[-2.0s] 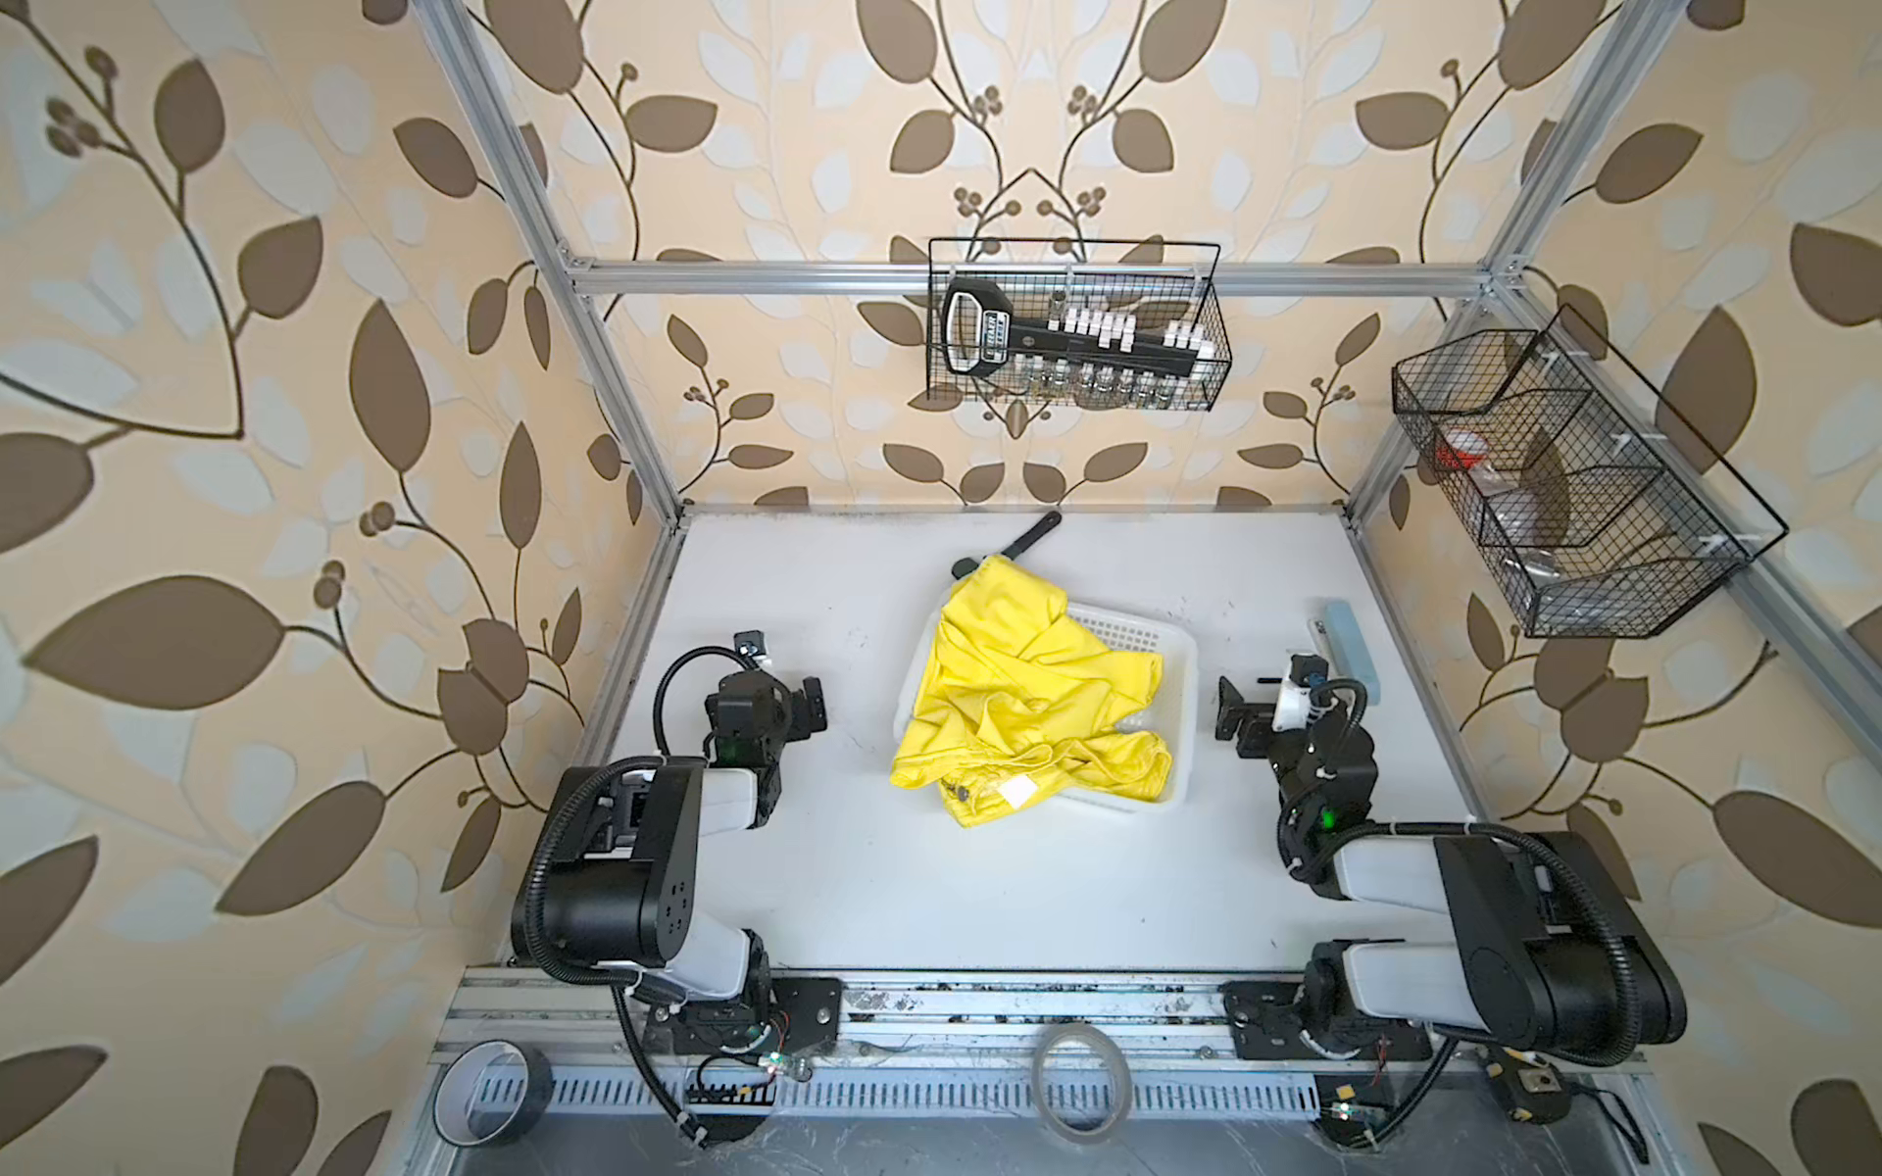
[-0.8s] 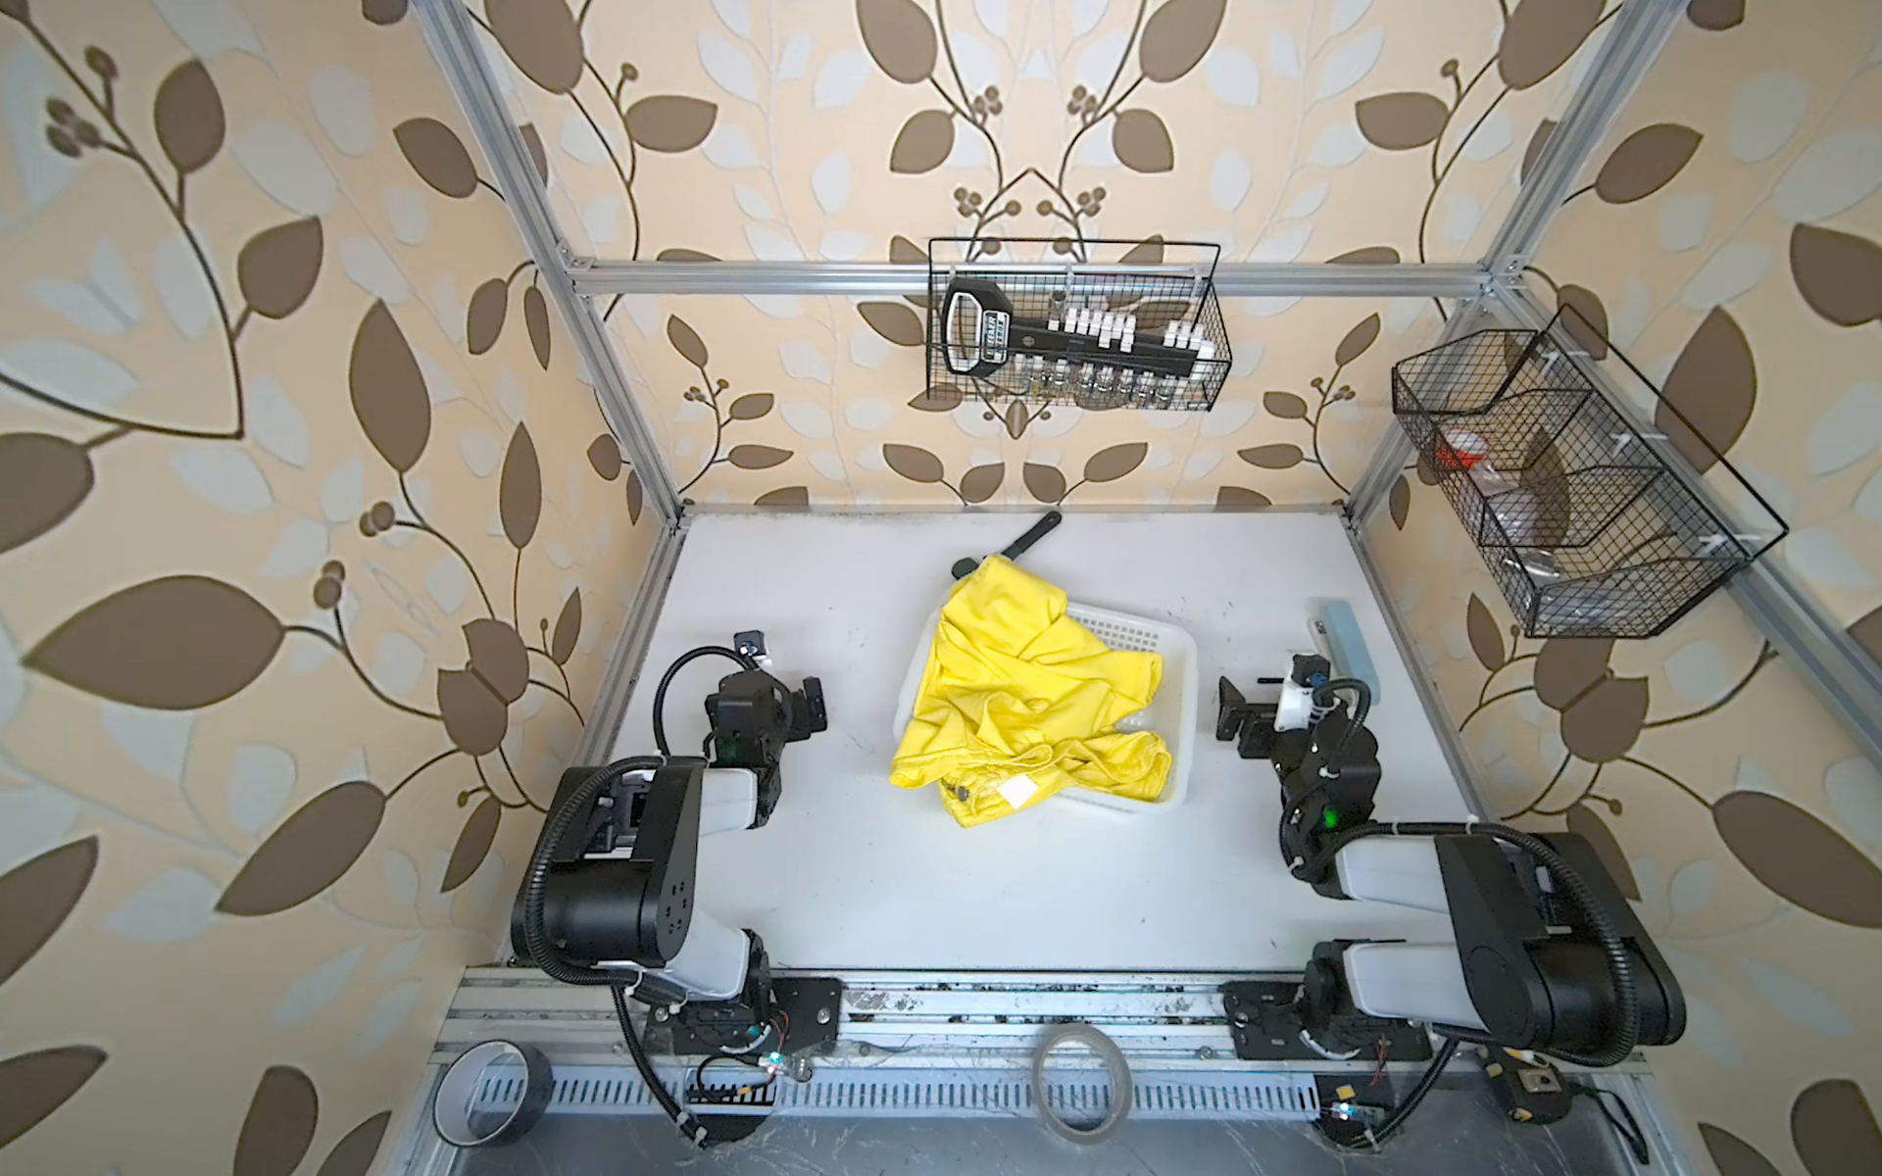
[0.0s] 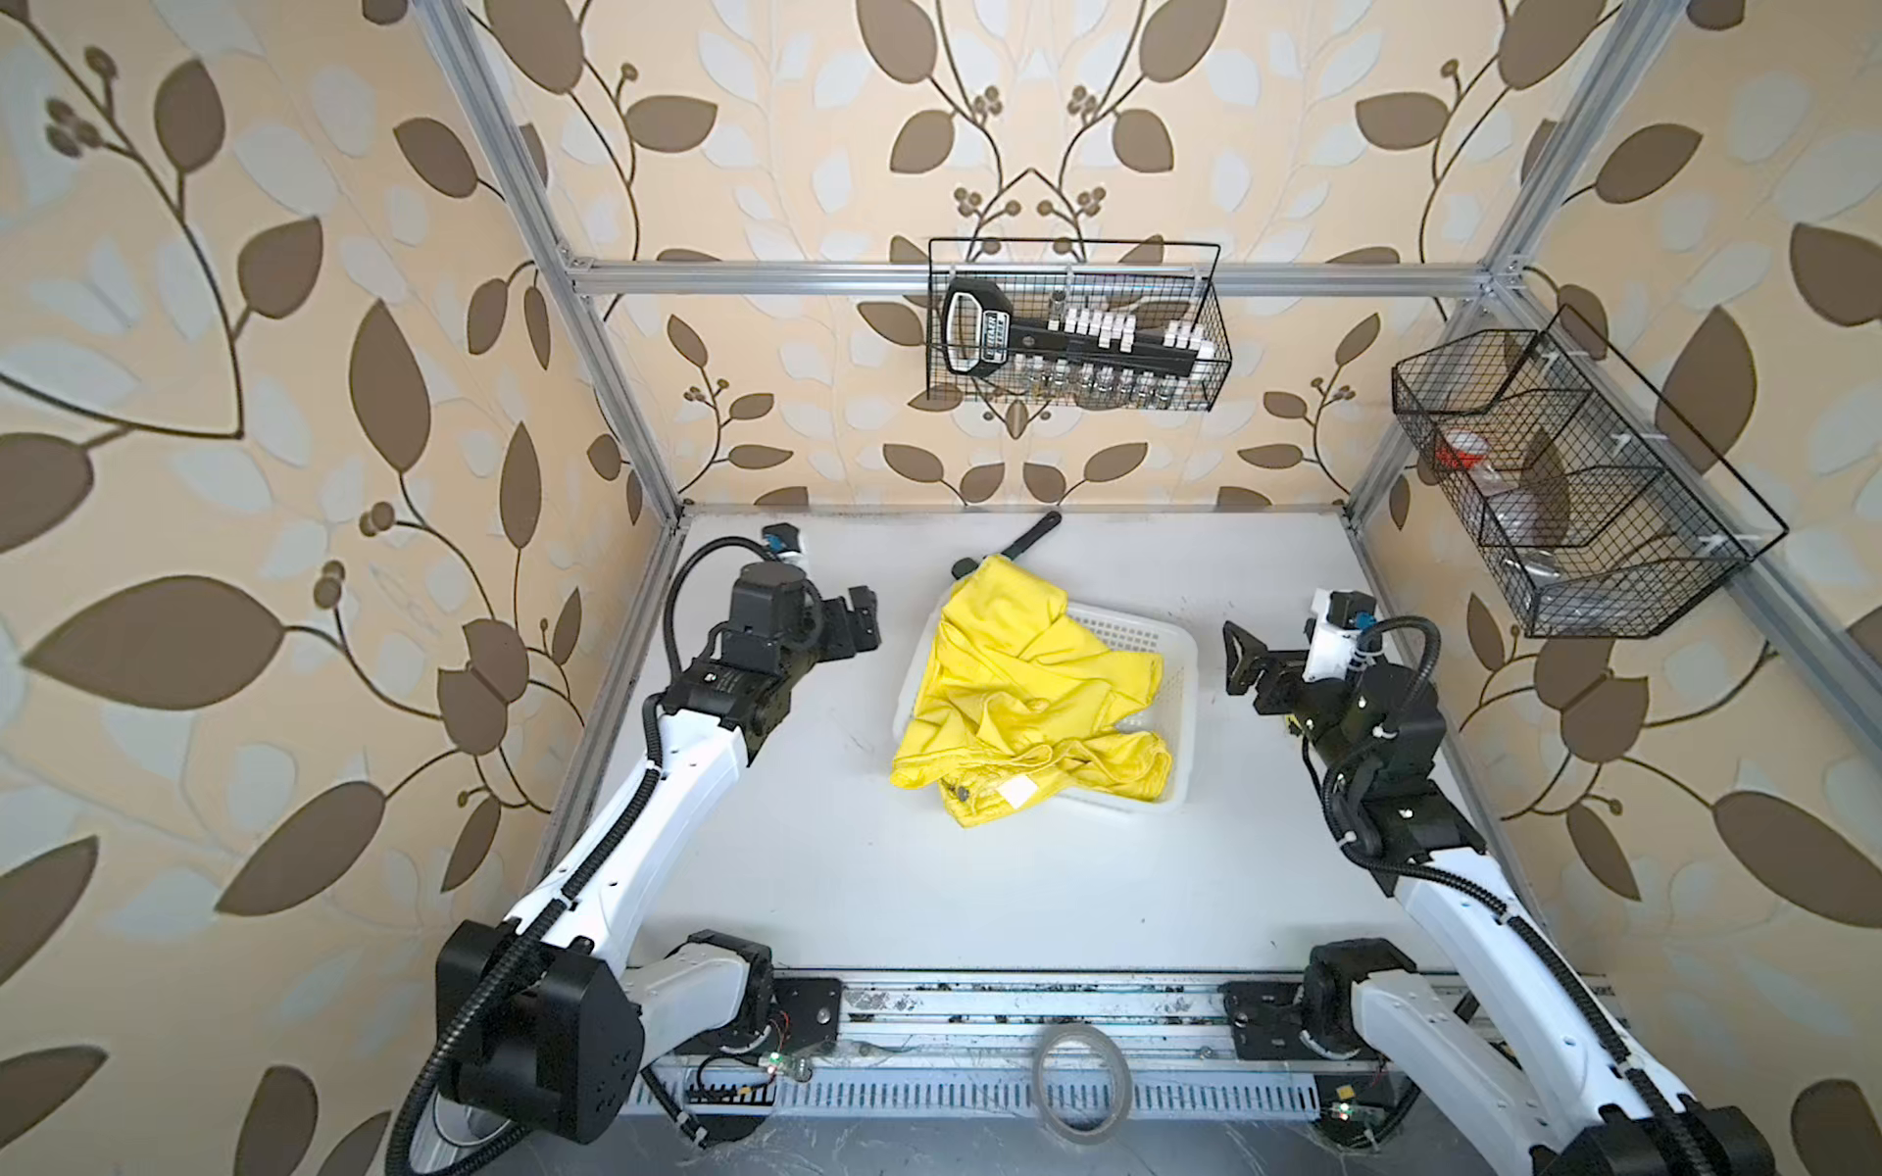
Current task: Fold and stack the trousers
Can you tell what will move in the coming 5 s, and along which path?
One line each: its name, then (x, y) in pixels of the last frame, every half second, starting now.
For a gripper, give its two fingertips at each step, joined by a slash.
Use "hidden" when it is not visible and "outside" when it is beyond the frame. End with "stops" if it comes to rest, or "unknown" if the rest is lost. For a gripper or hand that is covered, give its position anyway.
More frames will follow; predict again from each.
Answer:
yellow trousers: (1020, 700) (1020, 700) (1020, 700) (1025, 697) (1039, 712) (1010, 696) (918, 698) (865, 726) (884, 727) (891, 729) (862, 729)
white plastic basket: (1050, 697) (1050, 697) (1050, 697) (1050, 697) (1060, 694) (1103, 670) (1153, 622) (1157, 576) (1159, 564) stops
left gripper: (776, 588)/(865, 588) (973, 647)/(1044, 656) (1015, 693)/(1070, 707) (1031, 697)/(1048, 702) (1032, 654)/(1044, 656) (932, 629)/(944, 632) (746, 634)/(758, 634) (731, 669)/(742, 669) (782, 682)/(793, 682) (818, 682)/(829, 682) (754, 662)/(775, 662)
right gripper: (1226, 623)/(1312, 623) (1167, 694)/(1238, 682) (1147, 707)/(1209, 698) (1157, 714)/(1203, 707) (1187, 709)/(1203, 706) (1223, 681)/(1235, 679) (1259, 634)/(1271, 634) (1262, 589)/(1273, 589) (1250, 561)/(1284, 563) (1235, 535)/(1297, 538) (1095, 692)/(1157, 675)

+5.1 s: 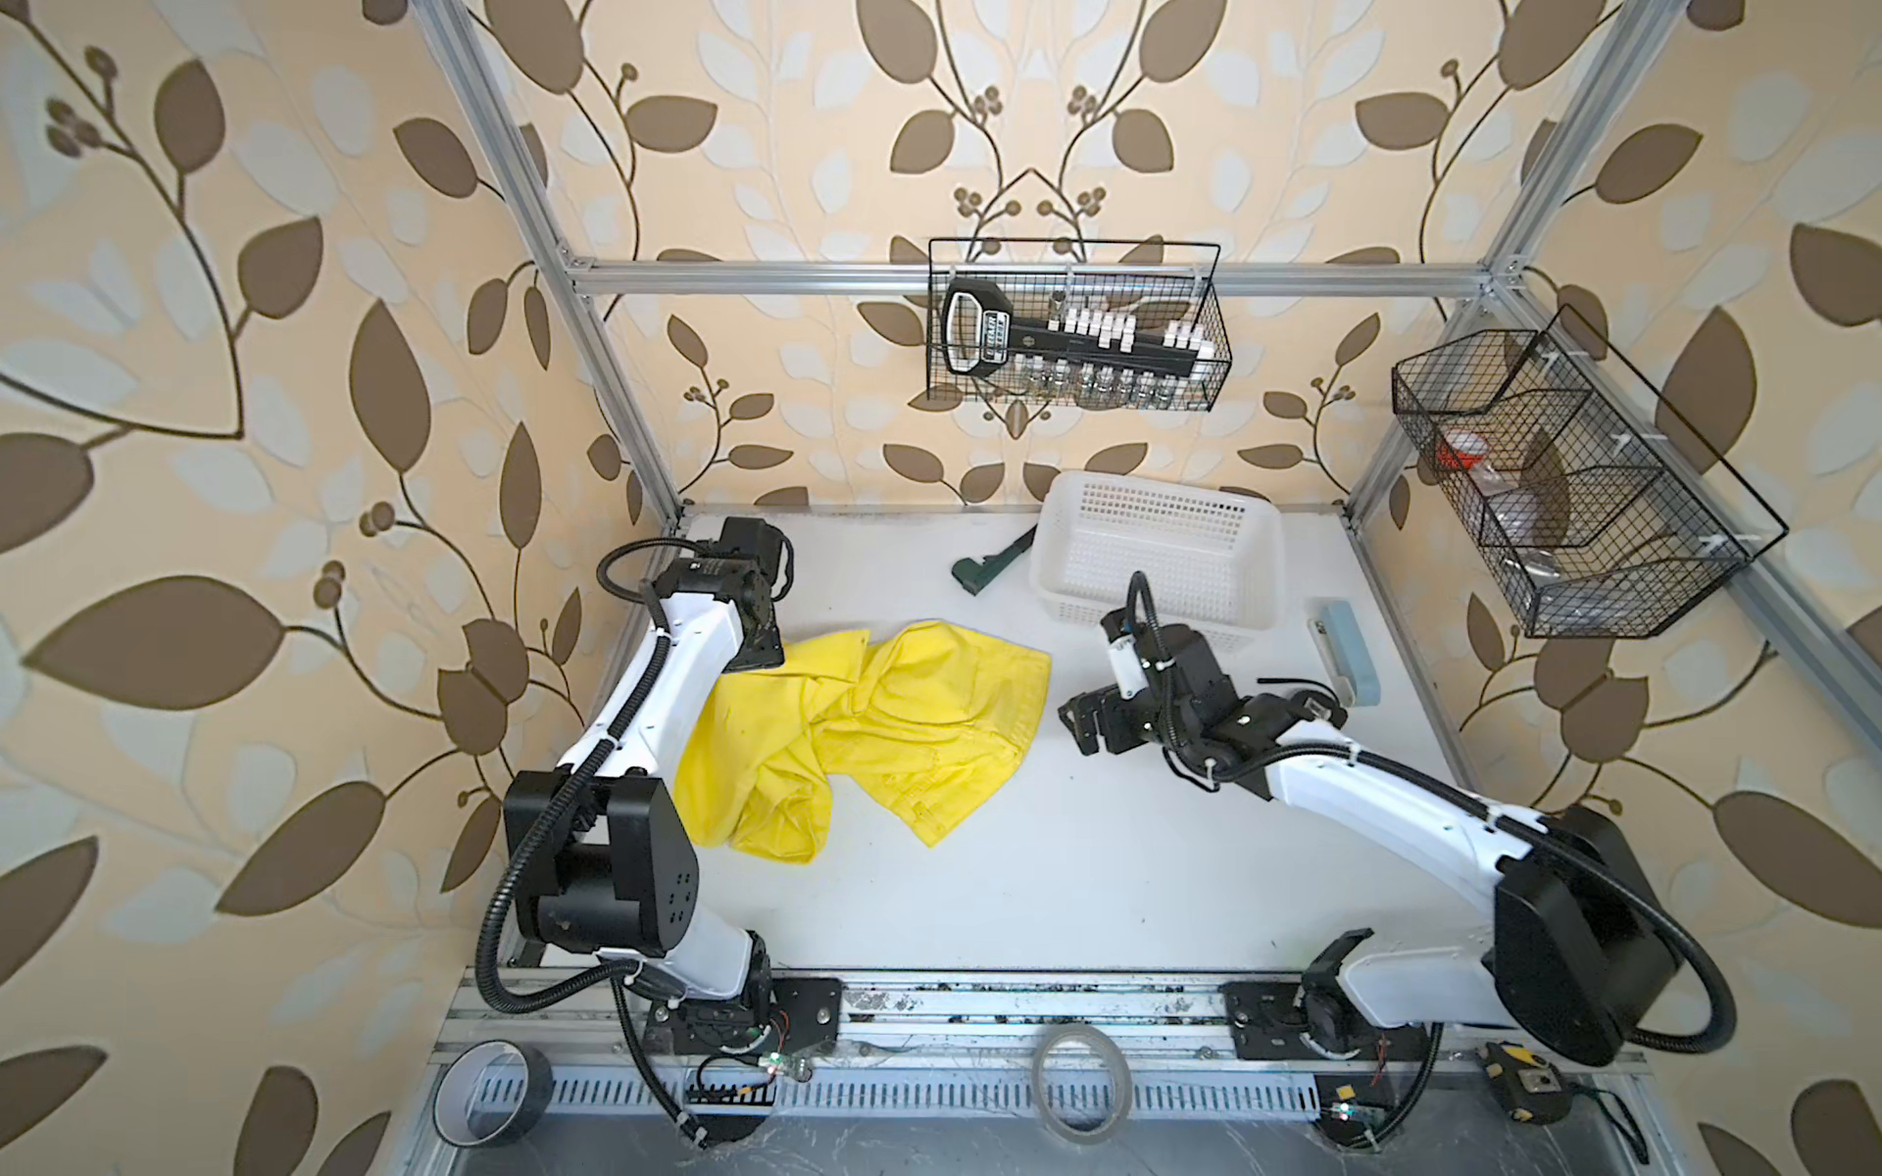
yellow trousers: (856, 729) (856, 729) (861, 727) (880, 726) (927, 700) (973, 629) (984, 604) (1009, 670) (1033, 733) (1023, 749) (1008, 757)
left gripper: (741, 659)/(764, 659) (794, 673)/(856, 676) (838, 669)/(885, 679) (850, 670)/(862, 673) (839, 627)/(850, 630) (767, 529)/(779, 529) (744, 519)/(756, 519) (752, 656)/(763, 654) (799, 779)/(808, 773) (818, 808)/(827, 802) (798, 831)/(831, 811)
right gripper: (1067, 723)/(1129, 703) (997, 714)/(1053, 694) (1002, 704)/(1040, 691) (1036, 704)/(1048, 699) (1111, 671)/(1122, 666) (1223, 588)/(1235, 585) (1230, 554)/(1239, 551) (1240, 630)/(1249, 627) (1264, 706)/(1278, 702) (1272, 711)/(1299, 708) (1192, 695)/(1242, 707)

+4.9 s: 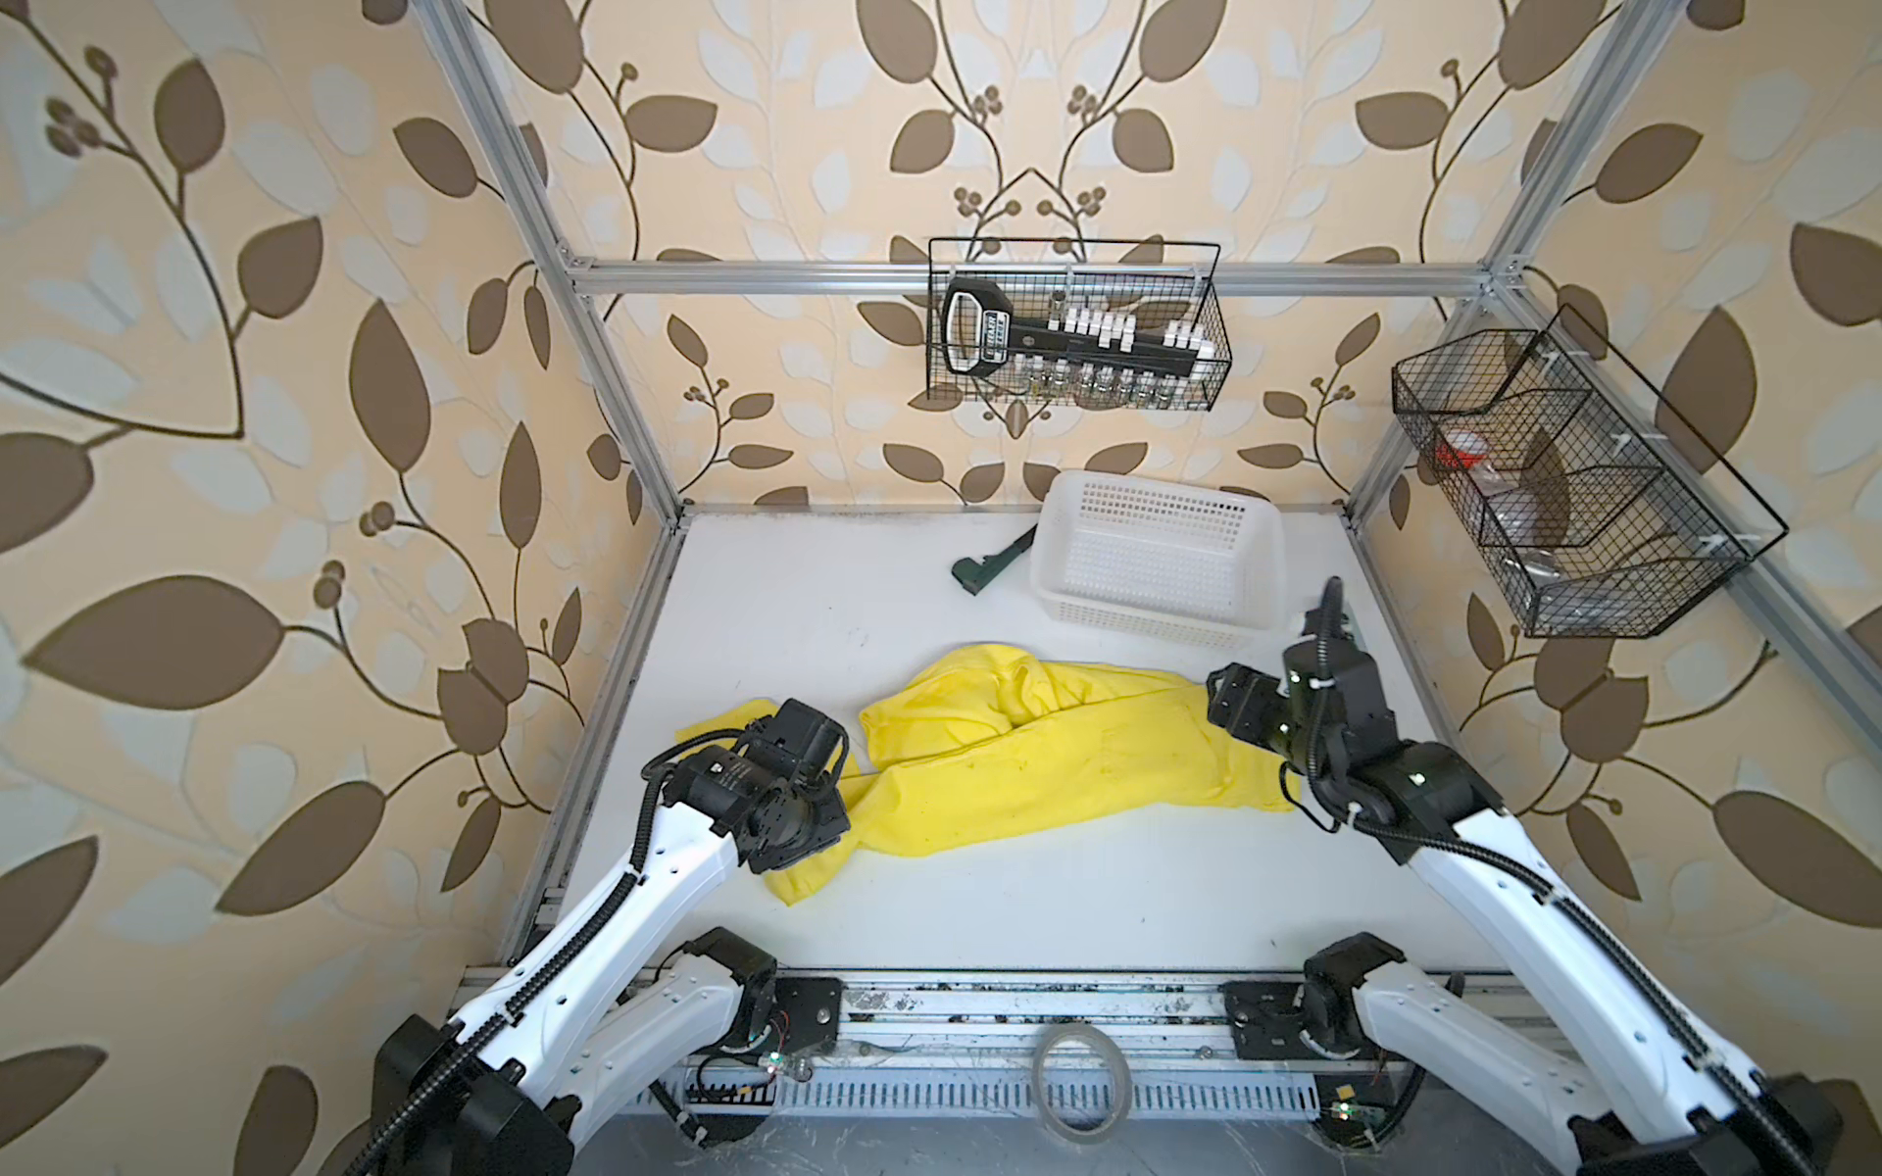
left gripper: (809, 829)/(820, 823) (768, 818)/(845, 769) (750, 801)/(822, 745) (739, 815)/(803, 754) (745, 816)/(804, 760) (752, 806)/(791, 769) (764, 791)/(773, 782) stops
right gripper: (1209, 685)/(1258, 694) (1141, 710)/(1192, 729) (1118, 705)/(1170, 724) (1124, 710)/(1174, 727) (1113, 714)/(1163, 732) (1099, 709)/(1149, 730) (1096, 714)/(1146, 731) (1115, 711)/(1165, 726) (1082, 716)/(1134, 731) (1090, 731)/(1105, 735) (1113, 747)/(1125, 750)

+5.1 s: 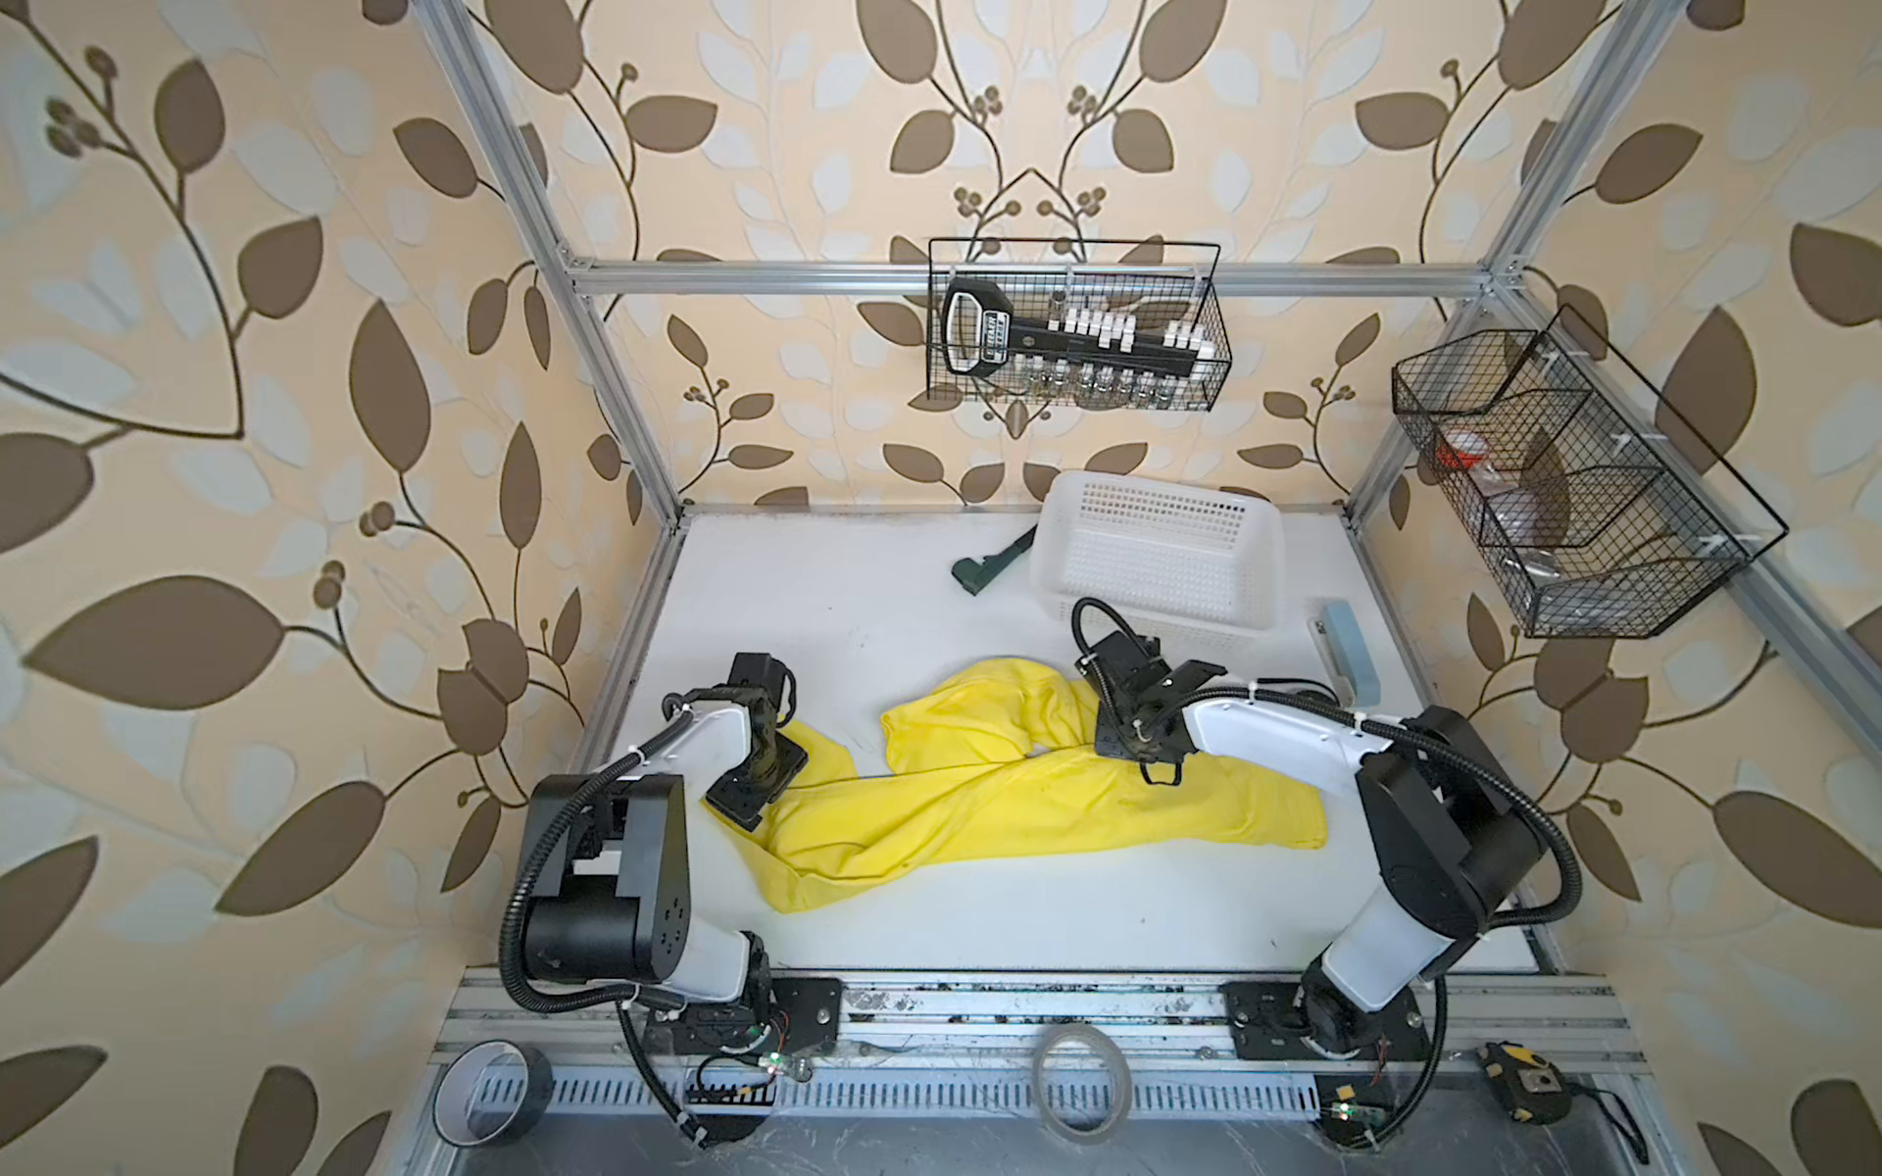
left gripper: (764, 791)/(773, 782) (764, 788)/(773, 779) (762, 788)/(778, 773) (763, 791)/(823, 738) (853, 779)/(923, 741) (946, 756)/(1020, 730) (1032, 750)/(1085, 741) (1043, 730)/(1055, 727) (1008, 694)/(1020, 690) (979, 689)/(990, 683) (954, 697)/(987, 684)
right gripper: (1118, 750)/(1129, 753) (1127, 750)/(1138, 753) (1137, 815)/(1149, 819) (1192, 842)/(1212, 854) (1196, 780)/(1244, 804) (1164, 785)/(1213, 807) (1186, 809)/(1221, 827) (1199, 822)/(1210, 828) (1201, 835)/(1213, 841) (1203, 882)/(1215, 888) (1206, 871)/(1229, 885)

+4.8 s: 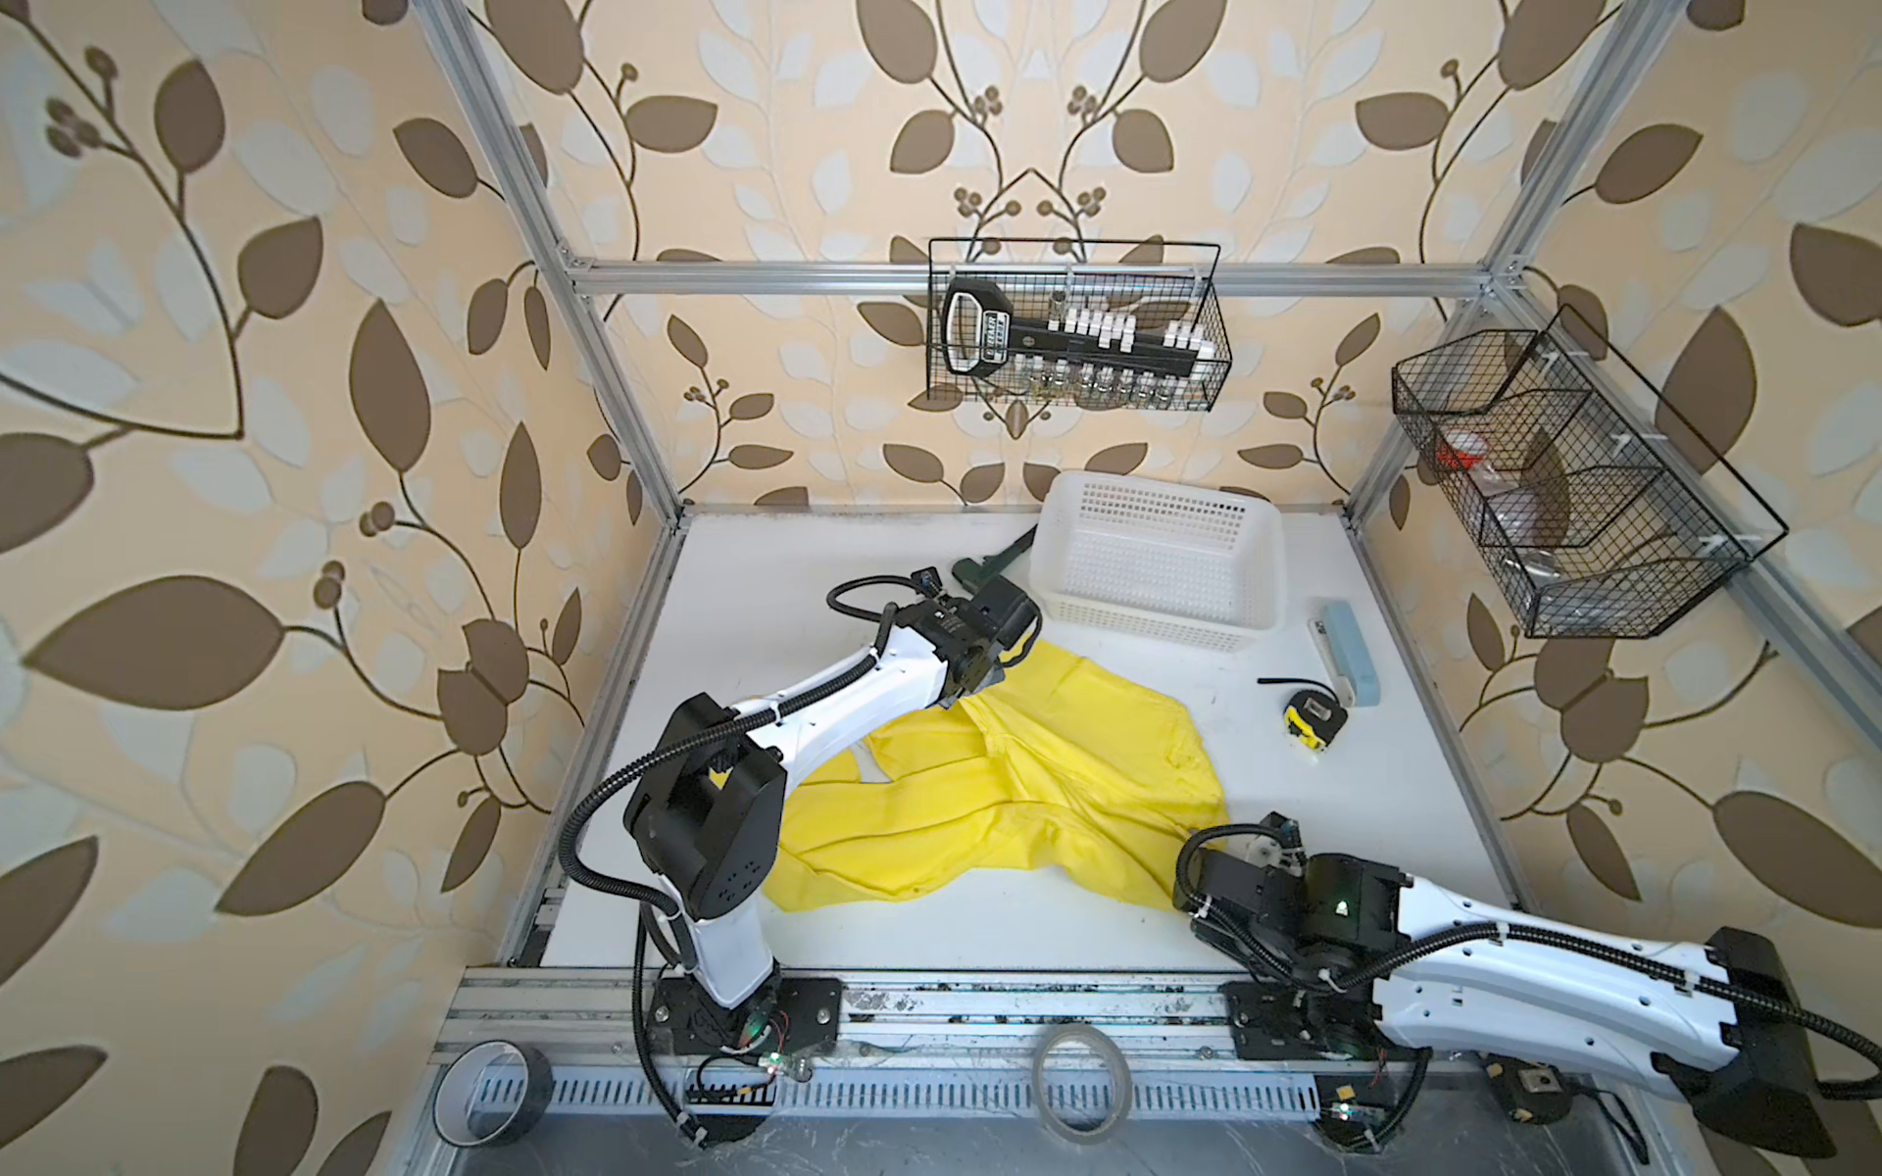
yellow trousers: (985, 785) (997, 791) (997, 791) (1020, 782) (1037, 776) stops
left gripper: (965, 694)/(976, 688) (938, 703)/(1003, 679) (873, 761)/(944, 738) (797, 822)/(868, 781) (744, 860)/(806, 806) (708, 846)/(768, 787) (689, 791)/(757, 734) (707, 770)/(772, 724) (729, 753)/(777, 717) (754, 740)/(783, 717) (779, 726)/(788, 717)
right gripper: (1200, 926)/(1212, 932) (1214, 788)/(1256, 814) (1204, 784)/(1228, 793) (1223, 749)/(1237, 751) (1238, 719)/(1269, 725) (1185, 760)/(1235, 759) (1093, 848)/(1142, 833) (1087, 853)/(1122, 842) (1098, 843)/(1107, 834) (1106, 839)/(1115, 830) (1115, 835)/(1123, 826)

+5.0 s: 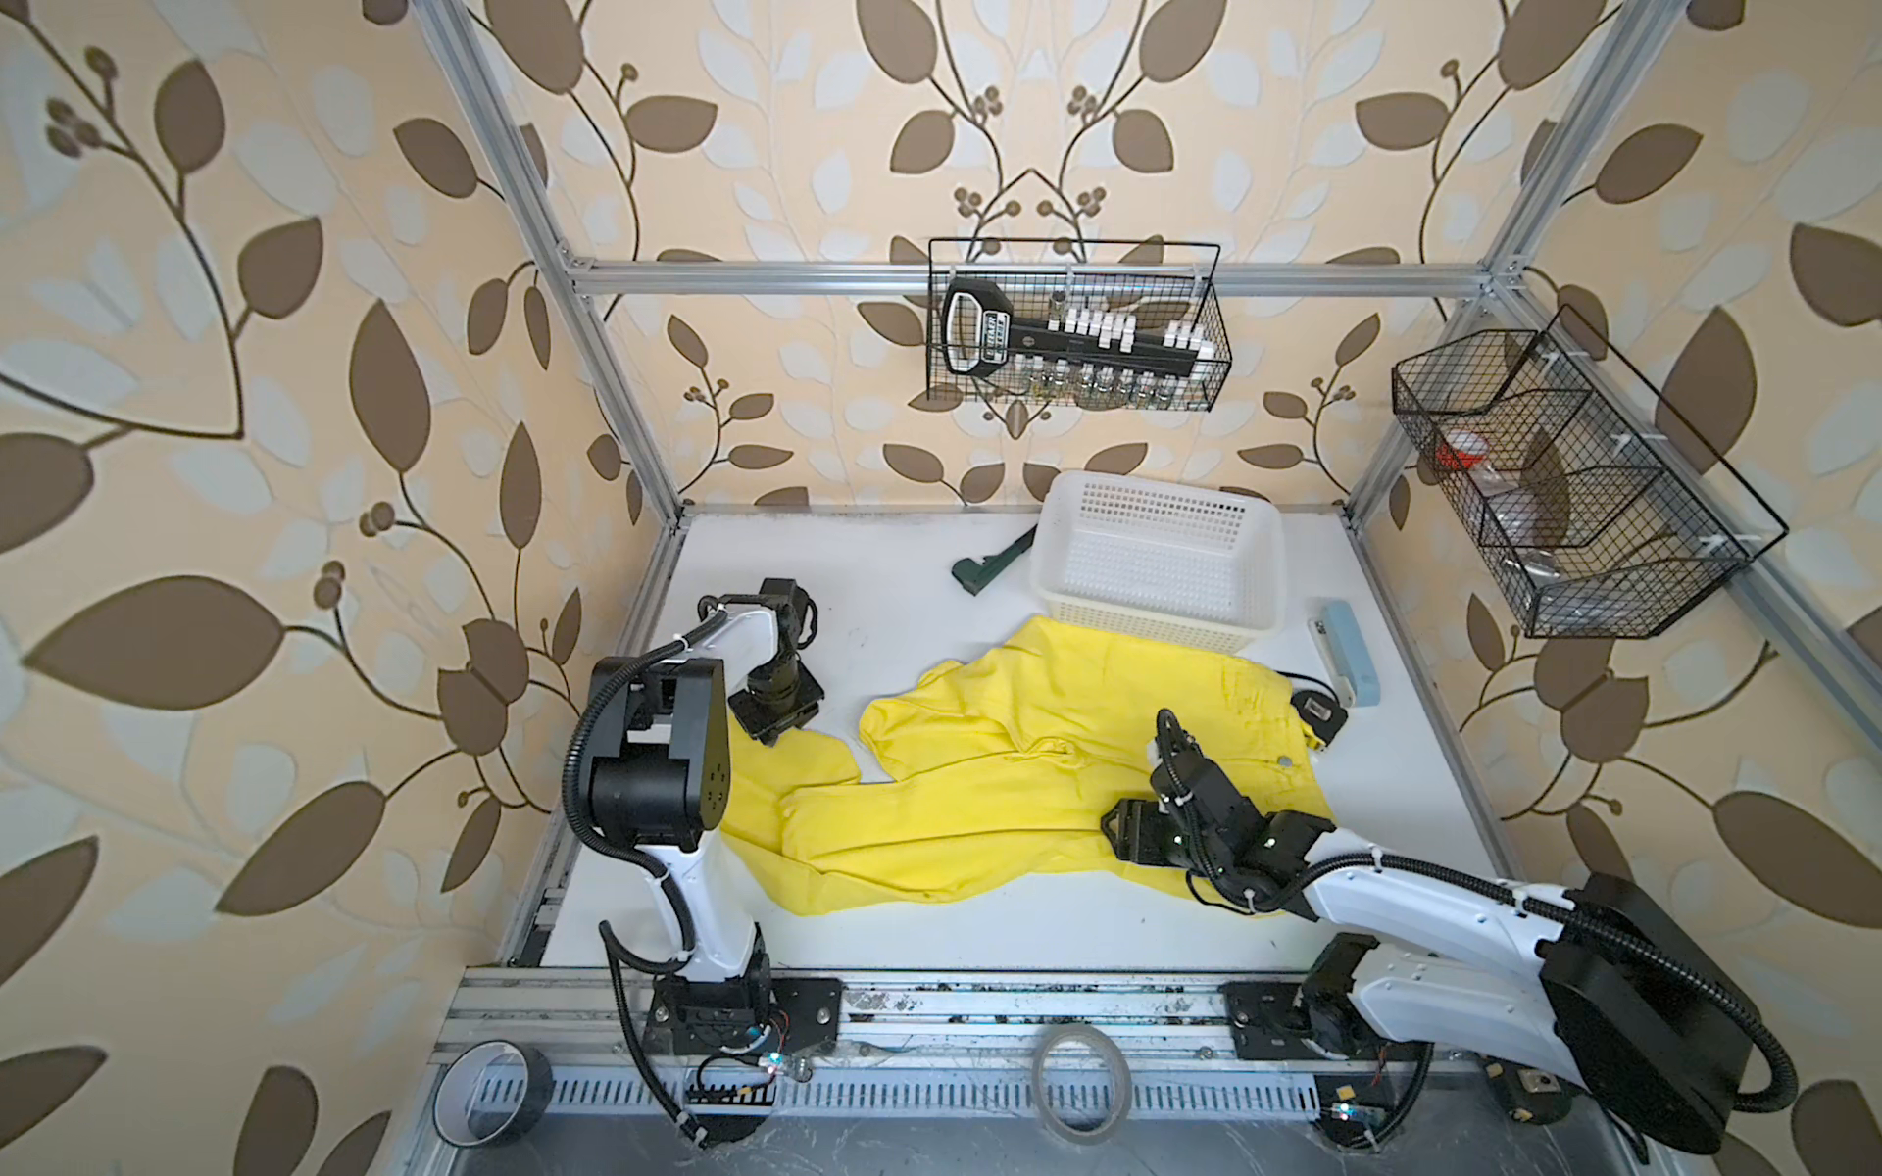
yellow trousers: (1038, 773) (1035, 764) (1020, 779) (1014, 787) (1012, 791) (1010, 789) (1008, 785) stops
left gripper: (779, 726)/(788, 717) (715, 694)/(723, 685) (678, 731)/(687, 722) (728, 728)/(773, 699) (803, 743)/(875, 704) (858, 751)/(915, 727) (871, 689)/(900, 677) (883, 630)/(895, 629) (945, 653)/(957, 656) (930, 674)/(978, 684) (853, 744)/(914, 747)
right gripper: (1115, 835)/(1123, 826) (1118, 826)/(1126, 817) (1137, 833)/(1146, 825) (1153, 800)/(1177, 782) (1163, 769)/(1198, 745) (1162, 768)/(1196, 745) (1157, 785)/(1188, 764) (1153, 797)/(1182, 776) stops

